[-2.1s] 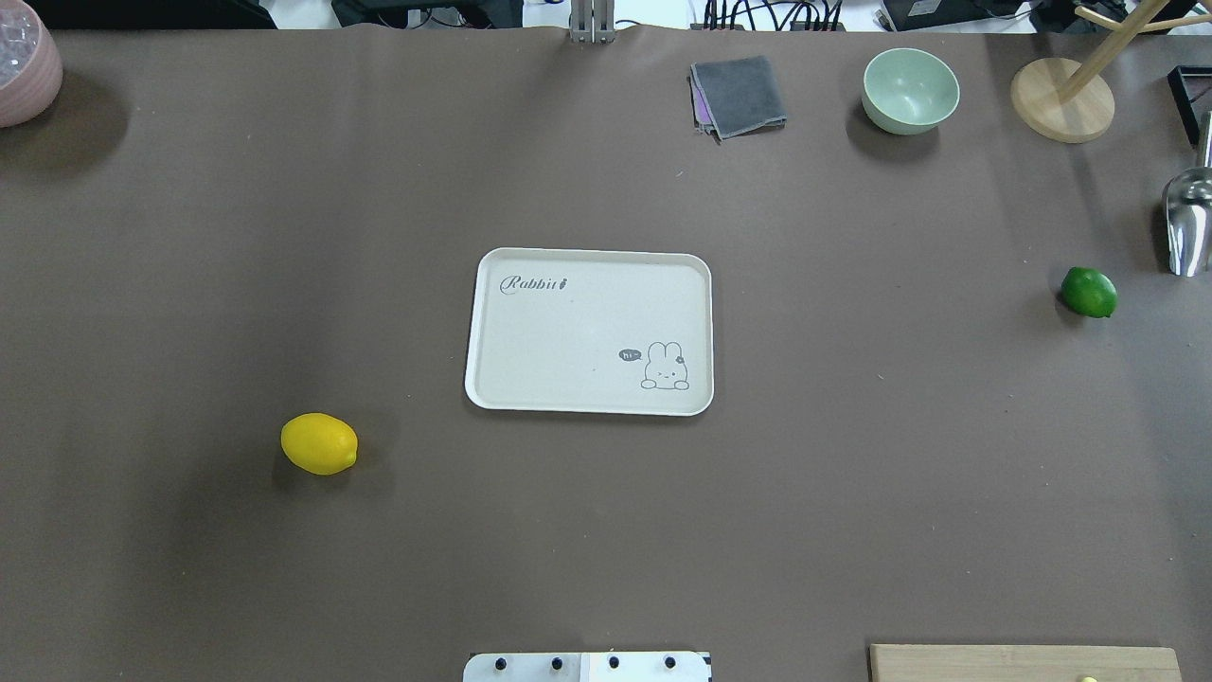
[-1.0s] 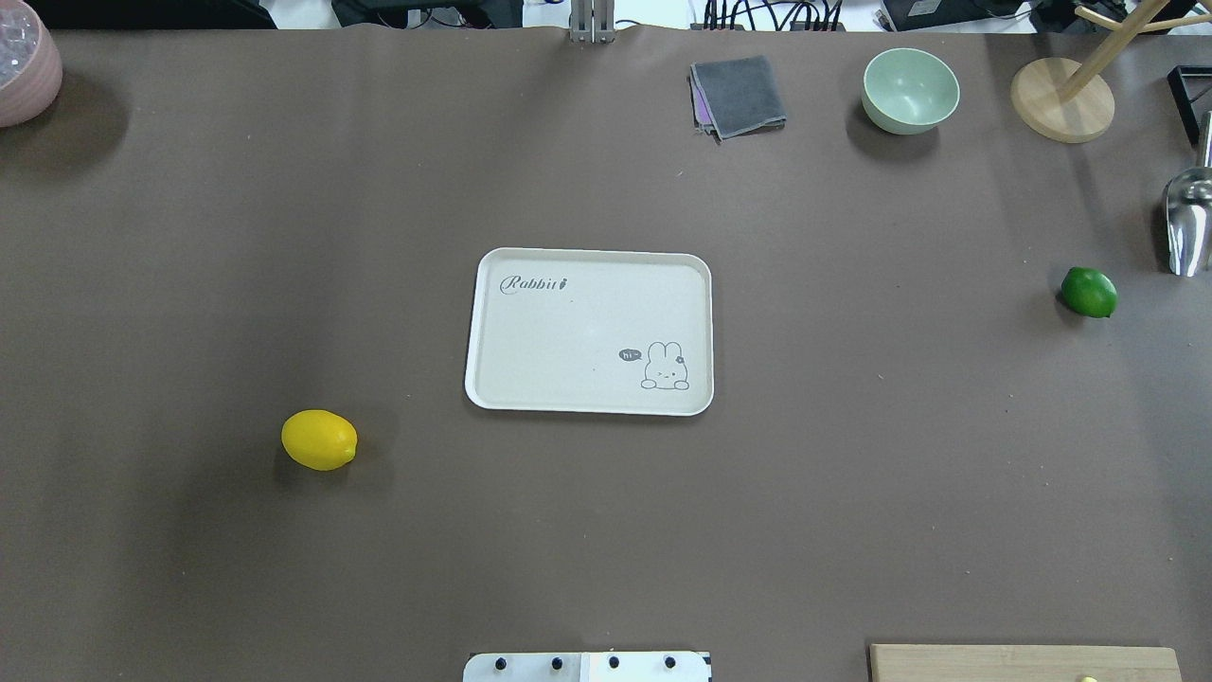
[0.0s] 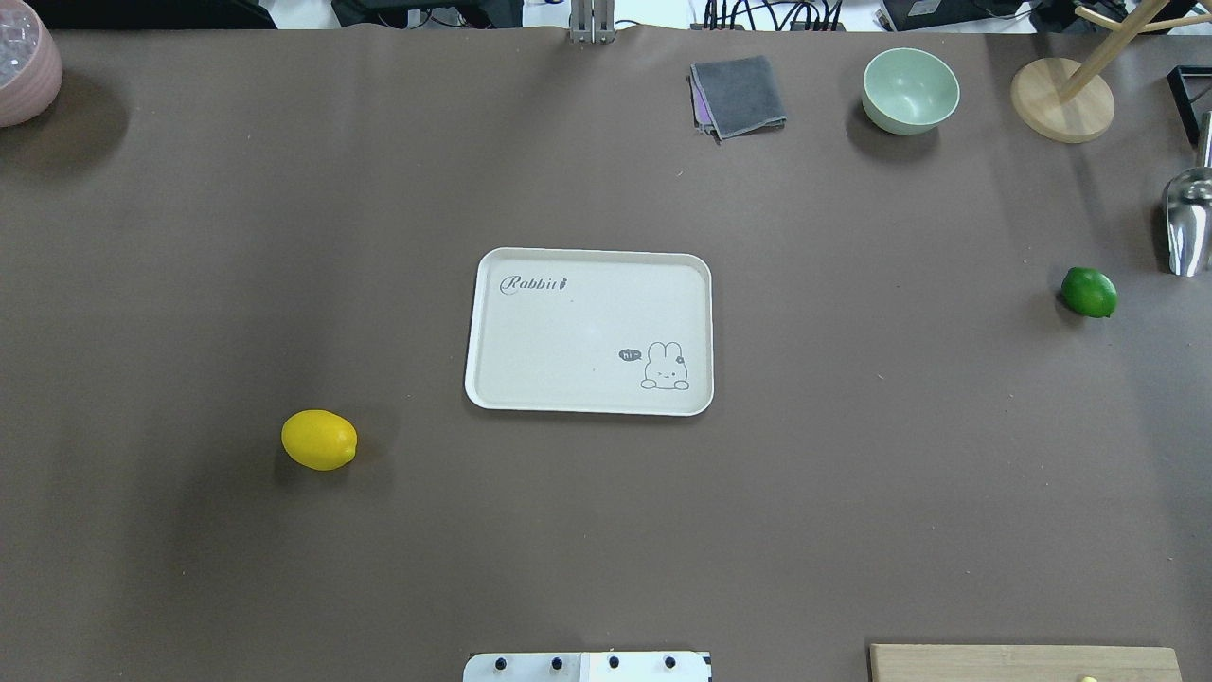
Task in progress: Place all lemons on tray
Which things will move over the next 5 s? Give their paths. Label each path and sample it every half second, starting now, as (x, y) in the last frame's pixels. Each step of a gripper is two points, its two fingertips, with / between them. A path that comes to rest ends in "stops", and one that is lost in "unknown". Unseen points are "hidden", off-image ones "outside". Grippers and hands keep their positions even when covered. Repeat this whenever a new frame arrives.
robot's right gripper: outside outside outside outside outside outside outside (1143, 256)/(1195, 230) (1098, 289)/(1142, 259) (1078, 305)/(1120, 276) (1068, 304)/(1097, 284)

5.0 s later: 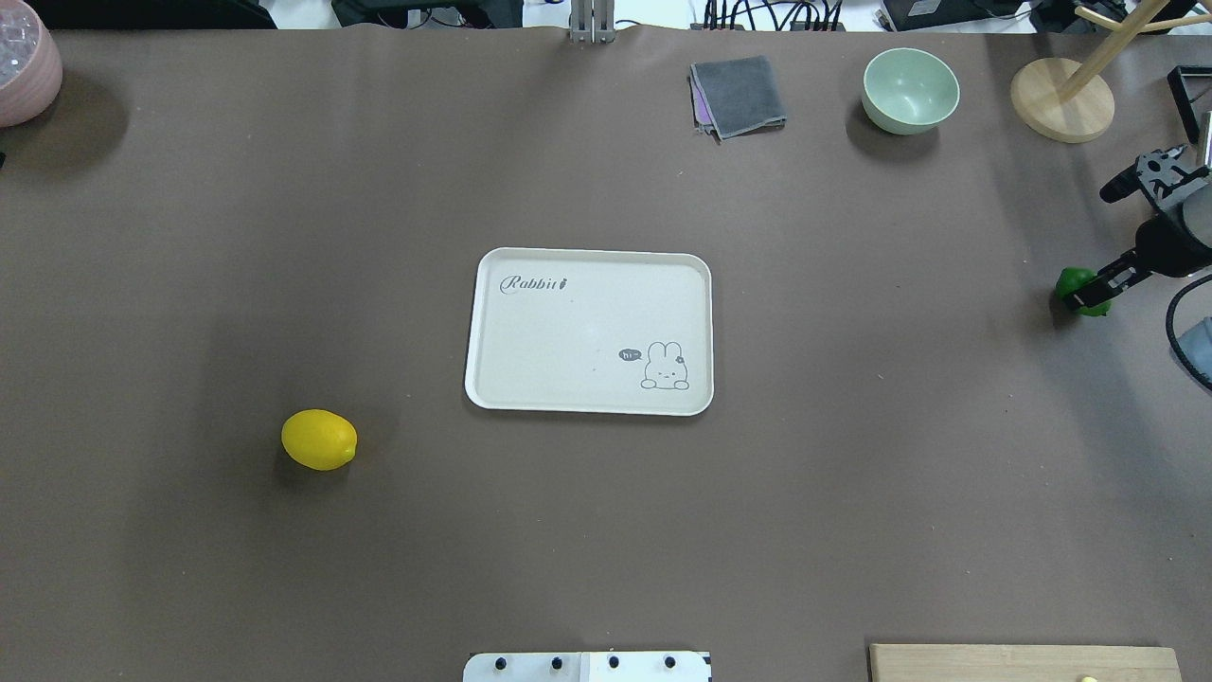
green lime: (1083, 292) (1068, 273) (1033, 231) (1006, 225) (979, 219) (953, 217) (922, 220) (850, 233) (807, 238) (761, 250) (737, 261)
robot's left gripper: outside (2, 156)/(58, 181) (117, 203)/(163, 229) (213, 260)/(268, 257) (290, 309)/(345, 311) (288, 353)/(349, 352) (232, 381)/(309, 361) (255, 413)/(325, 369) (272, 432)/(333, 376) (279, 450)/(334, 392) (292, 479)/(346, 421)
robot's right gripper: (1068, 303)/(1095, 284) (1045, 273)/(1070, 256) (1016, 239)/(1045, 228) (983, 227)/(1014, 220) (961, 224)/(993, 217) (933, 221)/(966, 216) (900, 225)/(934, 220) (829, 239)/(863, 233) (783, 245)/(817, 237) (735, 258)/(768, 248) (713, 266)/(746, 255)

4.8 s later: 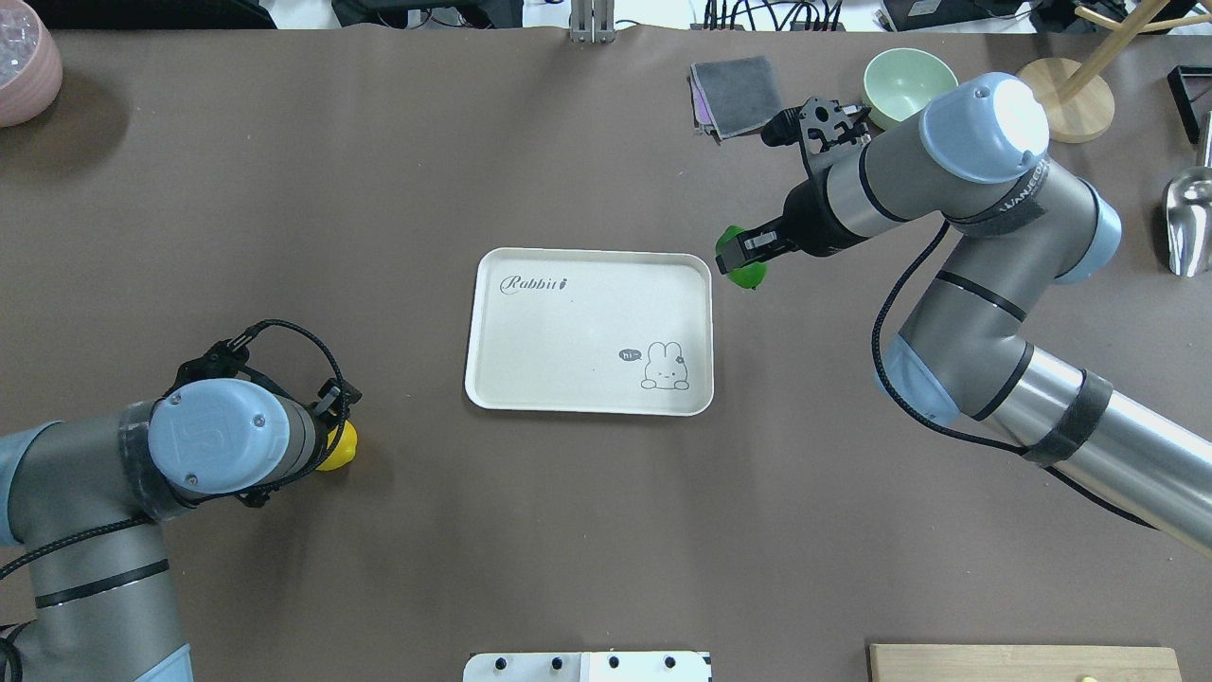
yellow lemon: (320, 439) (318, 434) (316, 429) (329, 393) (432, 336) (483, 317) (526, 303) (542, 301) (547, 313) stops
green lime: (742, 258) (731, 264) (720, 270) (702, 283) (685, 307) (684, 314) (664, 306) (653, 301) (646, 300) (651, 300) (642, 307)
robot's left gripper: (286, 470)/(340, 412) (295, 480)/(348, 422) (293, 476)/(343, 424) (307, 418)/(354, 382) (411, 354)/(463, 332) (472, 326)/(521, 323) (502, 312)/(551, 313) (514, 307)/(564, 311) (498, 289)/(565, 294) (409, 217)/(476, 223) (271, 160)/(336, 185)
robot's right gripper: (722, 264)/(755, 253) (708, 269)/(742, 257) (699, 278)/(733, 265) (681, 290)/(715, 278) (664, 313)/(700, 305) (663, 317)/(701, 314) (645, 306)/(683, 305) (632, 299)/(671, 298) (624, 289)/(688, 290) (700, 216)/(768, 213) (871, 188)/(938, 178)

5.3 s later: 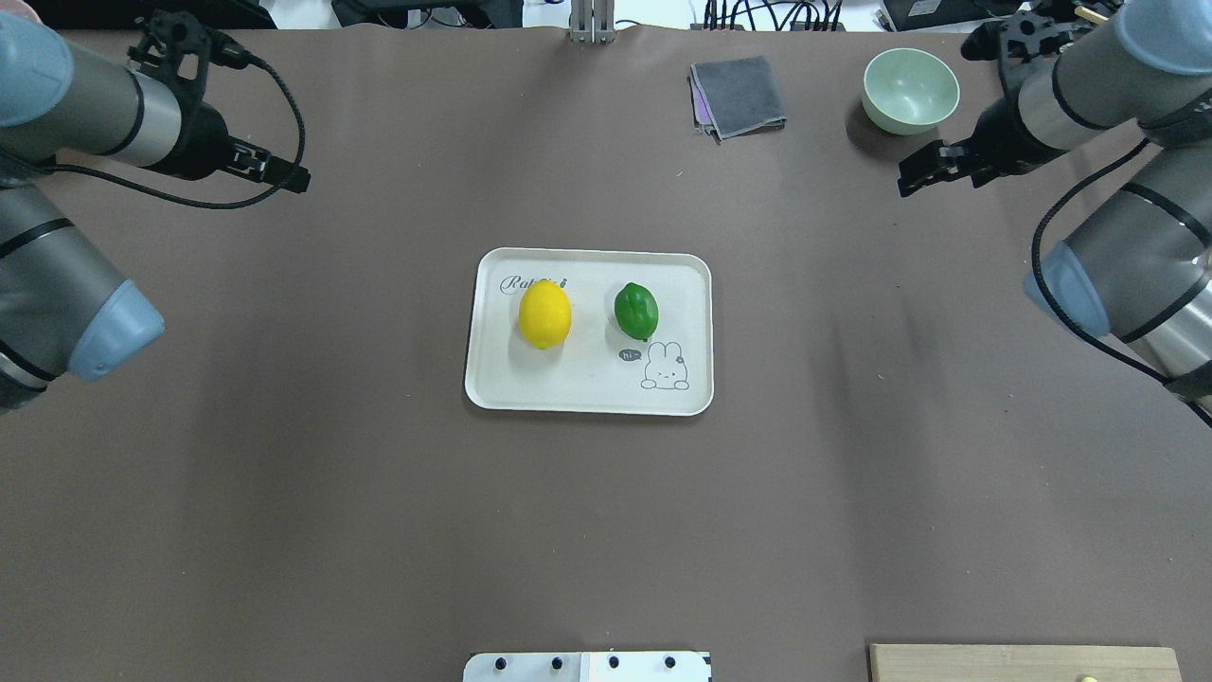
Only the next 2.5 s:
green lime: (636, 311) (619, 310) (607, 314) (622, 314) stops
robot's left gripper: (191, 173)/(255, 199) (32, 195)/(102, 220) outside outside outside outside
robot's right gripper: (956, 193)/(1024, 186) (1135, 217)/(1206, 208) outside outside outside outside

